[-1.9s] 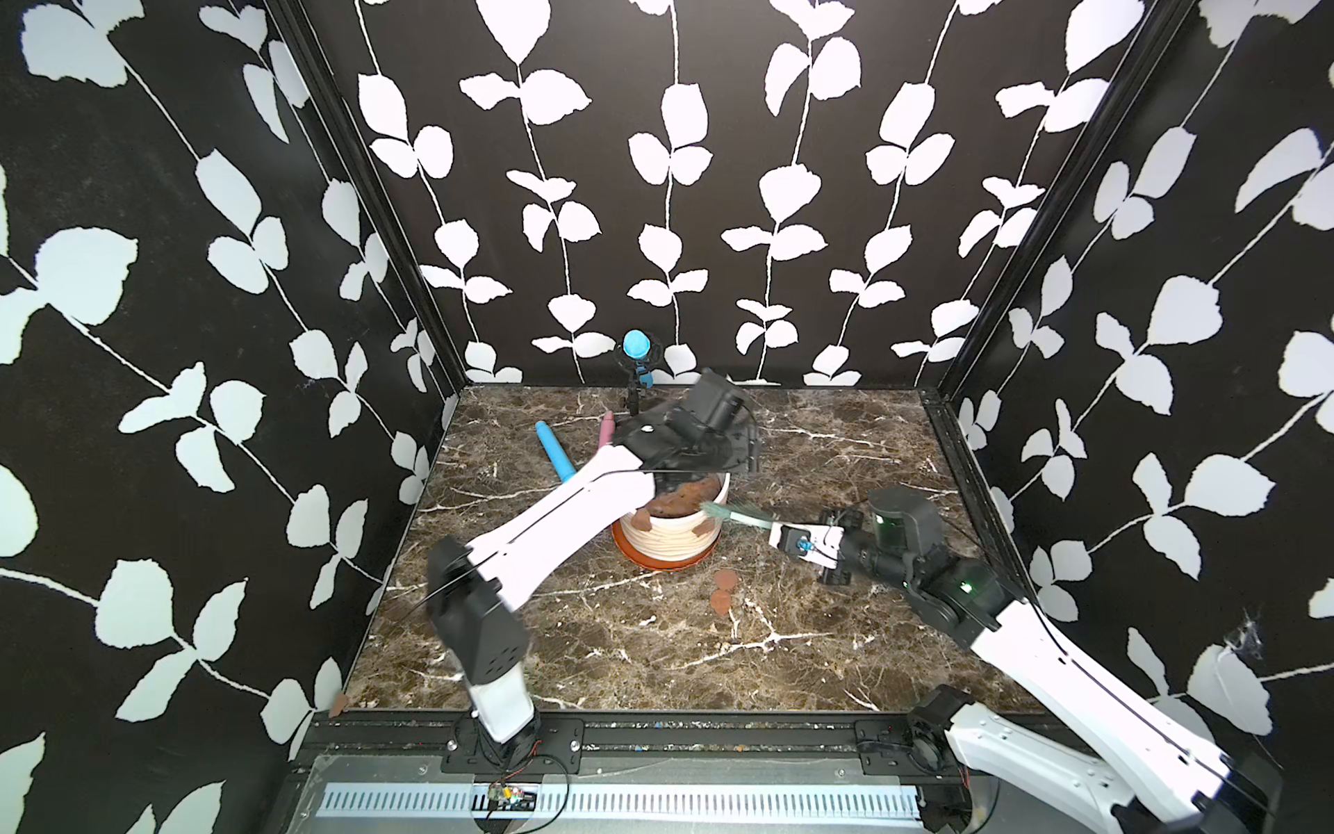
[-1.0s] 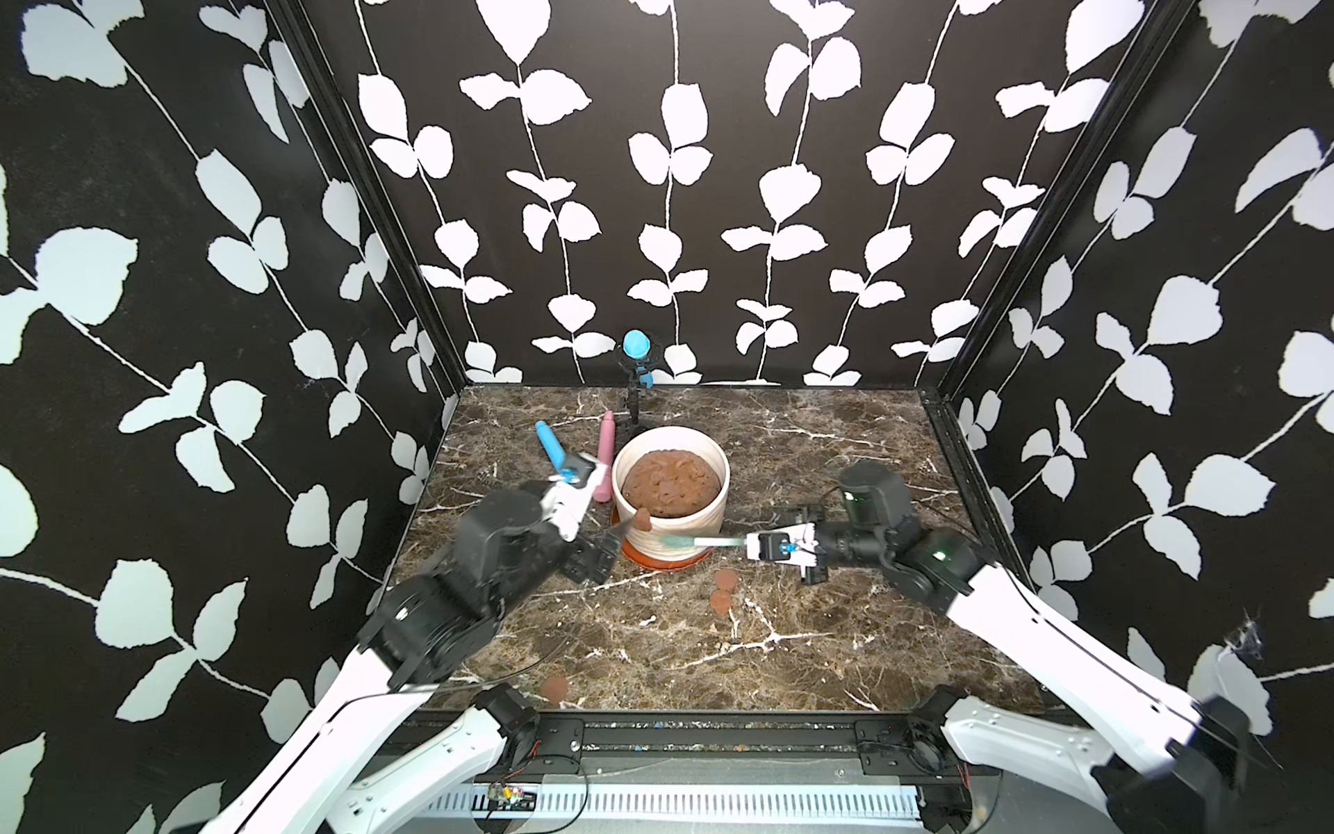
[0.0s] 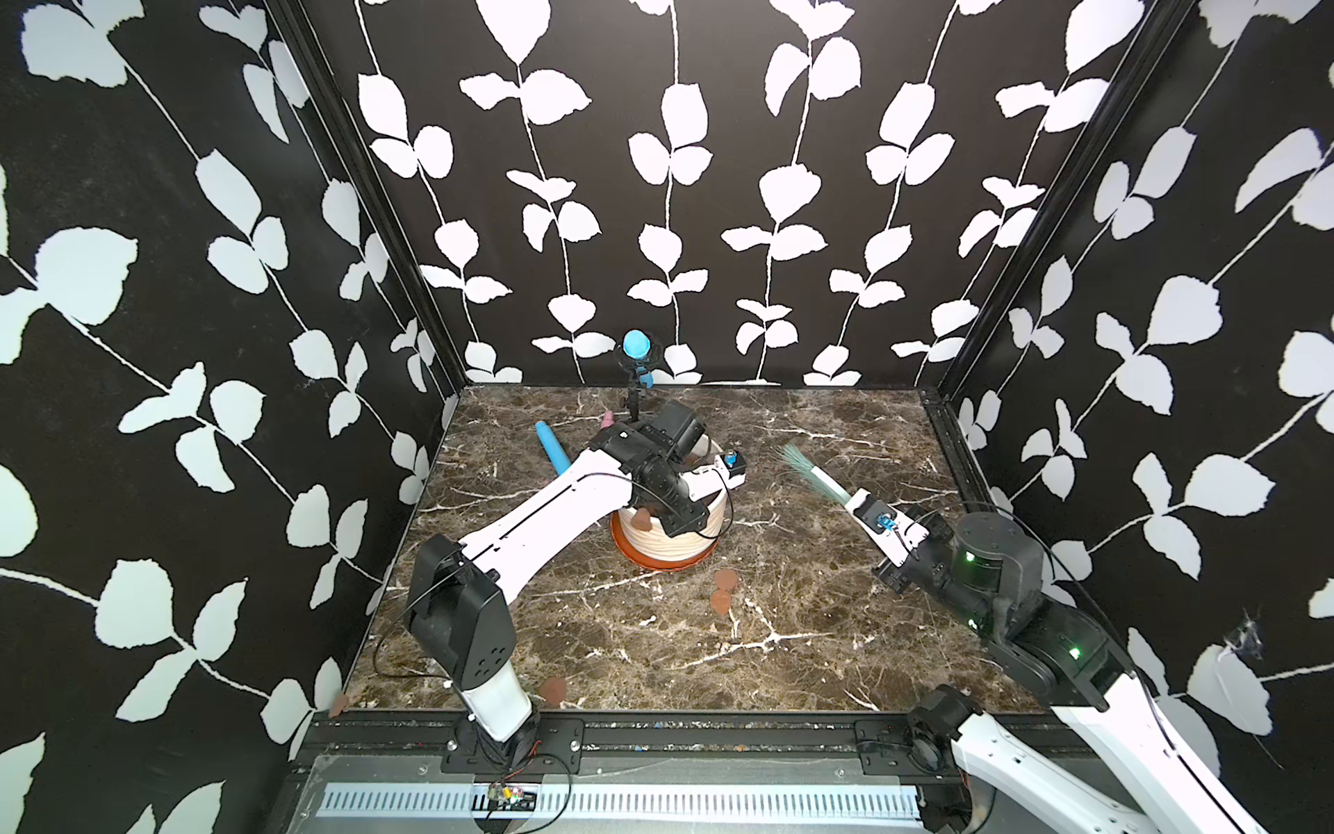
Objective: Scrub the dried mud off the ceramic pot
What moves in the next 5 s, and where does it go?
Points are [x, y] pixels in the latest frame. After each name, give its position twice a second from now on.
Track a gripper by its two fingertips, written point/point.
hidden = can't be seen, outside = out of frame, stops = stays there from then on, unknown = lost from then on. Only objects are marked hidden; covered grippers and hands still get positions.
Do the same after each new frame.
green hand brush: [815, 475] [809, 477] [807, 487] [772, 541] [716, 491] [677, 494] [684, 525] [719, 535] [789, 495] stops
brown mud patch: [640, 521] [648, 523] [671, 532] [688, 536] [688, 536] [688, 536] hidden [711, 634] stops
robot's left gripper: [694, 512]/[702, 527] [705, 519]/[707, 520] [720, 509]/[722, 511] [727, 492]/[750, 493] [585, 442]/[643, 434] [508, 521]/[568, 512] [519, 524]/[577, 521] [567, 503]/[619, 512] [675, 495]/[698, 530] [685, 527]/[692, 539] [708, 523]/[709, 525]
robot's right gripper: [855, 511]/[858, 507] [848, 508]/[851, 505] [841, 518]/[844, 514] [818, 563]/[819, 559] [771, 507]/[772, 502] [719, 496]/[720, 492] [727, 521]/[726, 517] [764, 539]/[764, 534] [838, 521]/[841, 517] stops

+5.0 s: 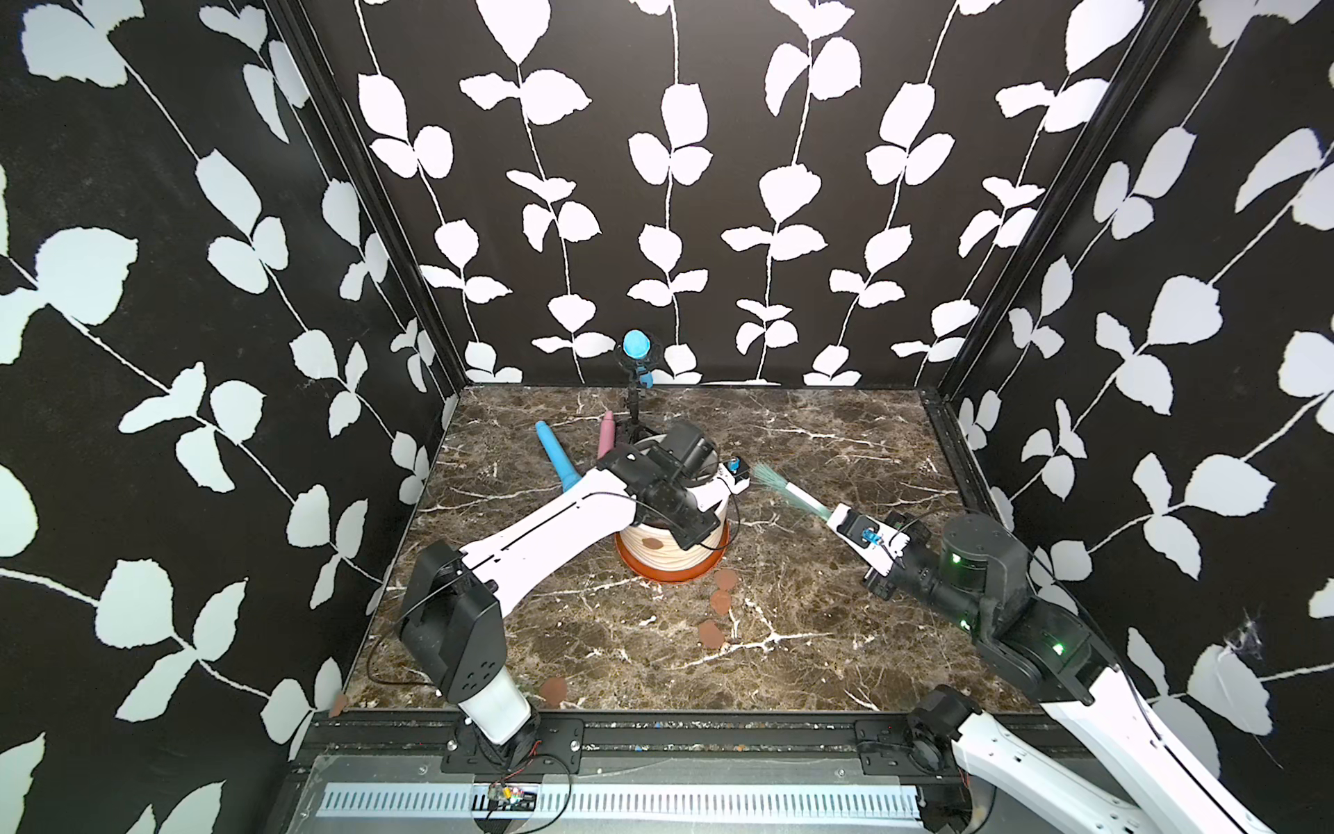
green hand brush: [790, 492] [800, 521] [742, 532] [717, 535] [746, 509] [856, 485] [866, 531] stops
brown mud patch: [652, 542] [694, 542] [704, 536] hidden [769, 559] stops
robot's left gripper: [706, 525]/[708, 527] [730, 492]/[734, 493] [701, 453]/[741, 460] [579, 474]/[637, 478] [559, 490]/[617, 494] [498, 527]/[557, 516] [511, 525]/[568, 518] [551, 506]/[603, 515] [542, 499]/[595, 507] [535, 504]/[584, 513] [525, 500]/[573, 507]
robot's right gripper: [833, 523]/[835, 519] [842, 548]/[844, 544] [780, 545]/[782, 542] [747, 543]/[748, 540] [774, 525]/[775, 521] [887, 499]/[891, 499] [866, 545]/[878, 562] [871, 516]/[912, 548] [904, 488]/[957, 513] [870, 506]/[921, 513] [857, 500]/[906, 502]

